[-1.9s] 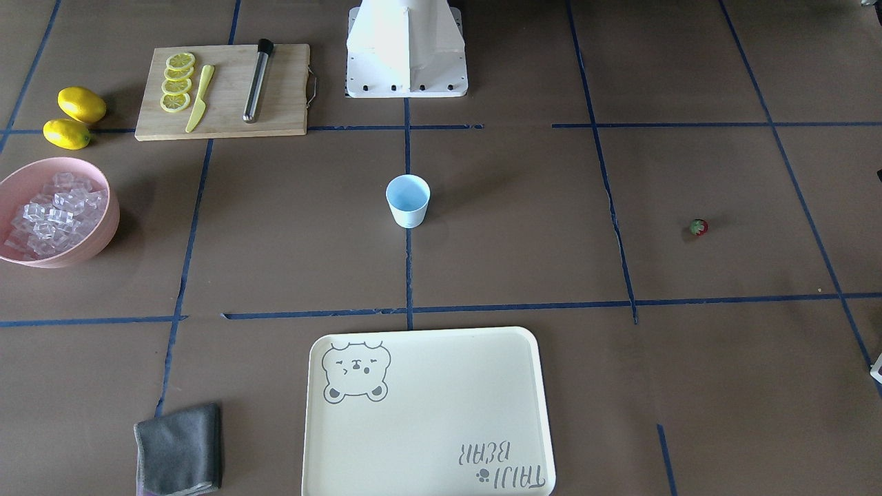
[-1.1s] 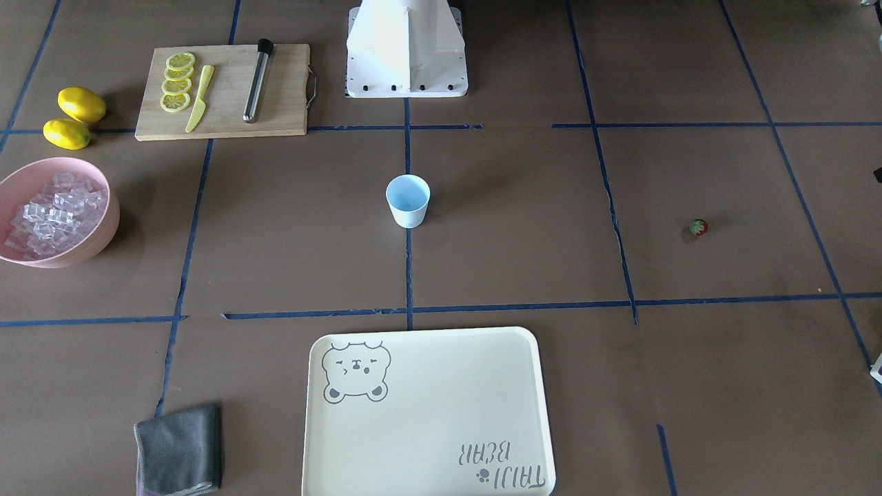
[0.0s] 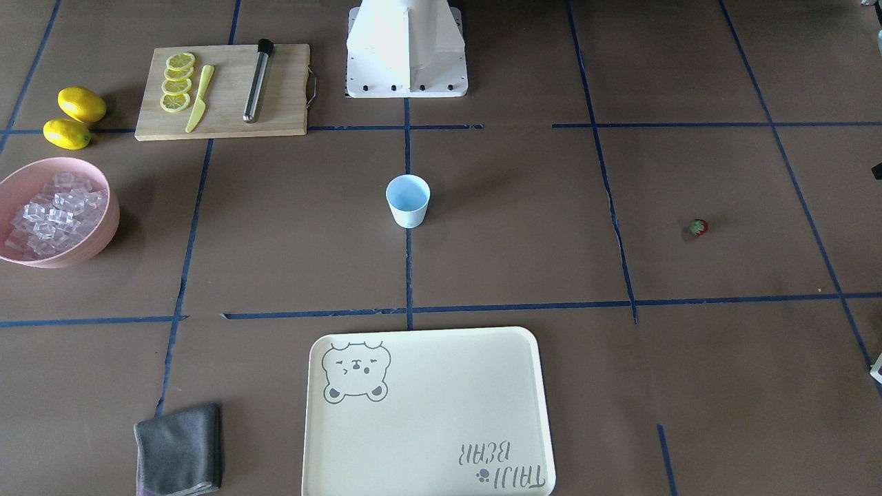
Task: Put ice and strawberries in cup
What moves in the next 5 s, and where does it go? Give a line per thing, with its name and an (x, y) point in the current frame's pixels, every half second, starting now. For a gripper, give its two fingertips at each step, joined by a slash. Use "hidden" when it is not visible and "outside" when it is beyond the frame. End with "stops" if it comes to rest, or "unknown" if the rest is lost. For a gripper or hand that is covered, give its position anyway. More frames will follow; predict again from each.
left gripper: outside outside outside (21, 197)/(0, 209) (28, 198)/(1, 211) (39, 200)/(4, 212) (49, 202)/(6, 214) (53, 204)/(9, 216) (50, 206)/(14, 216) (46, 210)/(20, 216) (38, 209)/(17, 213)

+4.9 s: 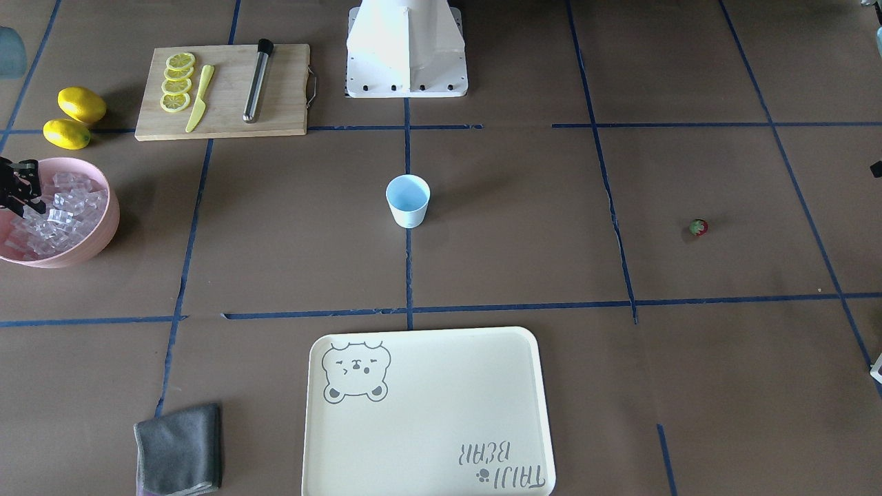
clear ice cube: (32, 214) (36, 202) (152, 189) (268, 175) (331, 173) (368, 175) (399, 178) (400, 179) (401, 180) hidden hidden
left gripper: (43, 212)/(22, 216) (47, 199)/(25, 203) (161, 186)/(142, 189) (275, 174)/(259, 175) (338, 171)/(323, 173) (375, 174)/(360, 175) (406, 177)/(391, 178) (408, 179)/(391, 180) (404, 180)/(382, 181) (375, 177)/(346, 179) (345, 174)/(310, 176)

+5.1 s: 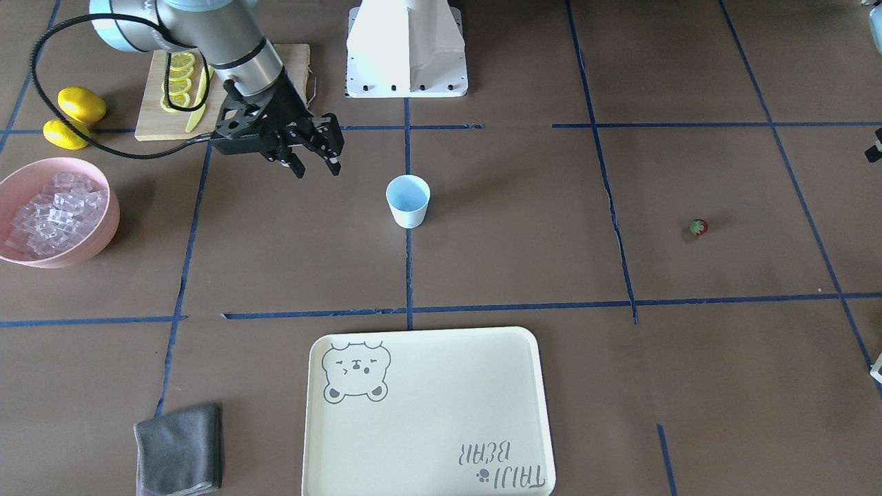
left gripper: (336, 174)/(299, 175) (233, 185)/(191, 187) (129, 196)/(82, 199) (73, 208)/(23, 211) (69, 217)/(19, 218) (72, 218)/(25, 218) (75, 218)/(32, 218) (76, 219)/(37, 217) (74, 217)/(41, 215) (72, 215)/(44, 214) (80, 210)/(57, 209)

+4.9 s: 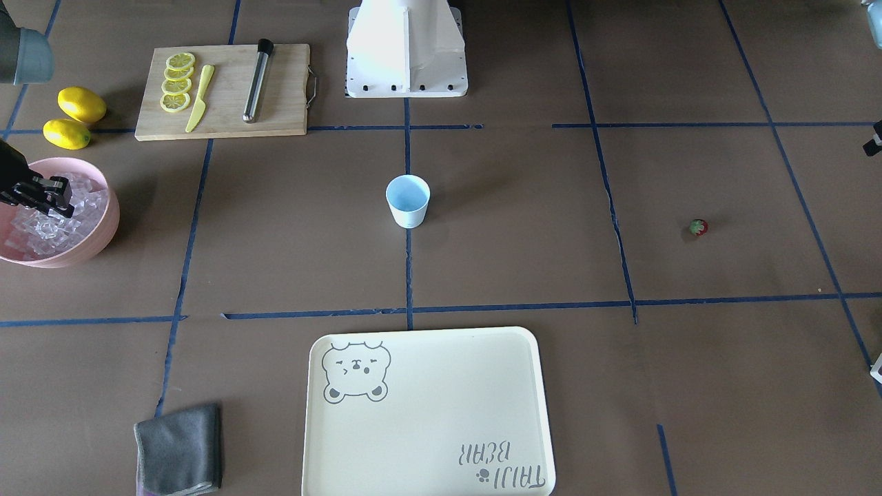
clear ice cube: (58, 214) (97, 201) (137, 188) (226, 182) (329, 180) (404, 178) hidden hidden hidden hidden hidden
left gripper: (70, 214)/(47, 212) (109, 201)/(87, 199) (148, 188)/(127, 185) (236, 183)/(216, 181) (338, 181)/(320, 180) (413, 180)/(395, 180) (416, 181)/(395, 182) (418, 183)/(395, 184) (406, 184)/(379, 186) (337, 182)/(297, 183) (269, 180)/(215, 181)

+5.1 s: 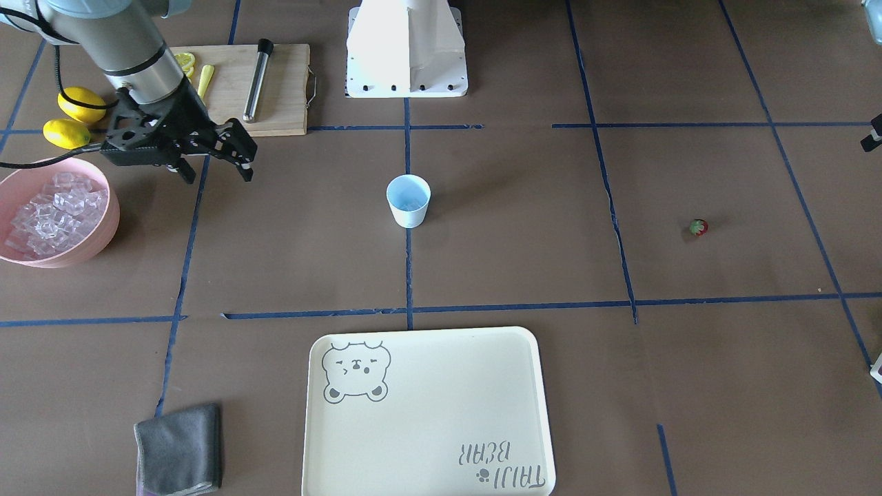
clear ice cube: (44, 230) (44, 230) (44, 230) (44, 230) (44, 230) (44, 230) (43, 230) (42, 230) (49, 220) (63, 201) (189, 185)
left gripper: (248, 179)/(190, 180) (190, 196)/(130, 202) (132, 213)/(70, 224) (74, 230)/(9, 245) (68, 229)/(10, 241) (65, 227)/(15, 236) (61, 228)/(21, 233) (57, 228)/(26, 230) (62, 220)/(36, 219) (76, 202)/(51, 198) (200, 186)/(178, 182)

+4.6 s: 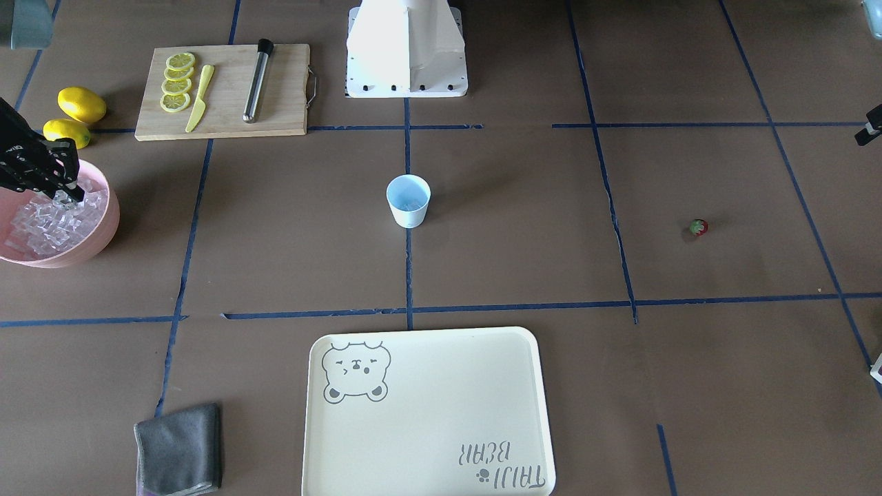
clear ice cube: (66, 197) (216, 182) (359, 168) (379, 174) (398, 180) hidden hidden hidden hidden hidden hidden
left gripper: (79, 198)/(54, 194) (227, 183)/(206, 179) (369, 168)/(351, 166) (388, 174)/(370, 172) (407, 180)/(390, 178) (418, 184)/(398, 182) (404, 182)/(374, 181) (366, 177)/(320, 175) (284, 175)/(226, 176) (157, 177)/(90, 184) (127, 179)/(58, 187)
right gripper: (859, 143)/(881, 146) (856, 140)/(881, 143) (854, 138)/(881, 141) (854, 138)/(881, 141) (854, 138)/(881, 141) (854, 138)/(881, 141) (854, 138)/(881, 141) (854, 138)/(881, 141) (835, 146)/(869, 149) (796, 163)/(842, 165) (760, 183)/(803, 185)

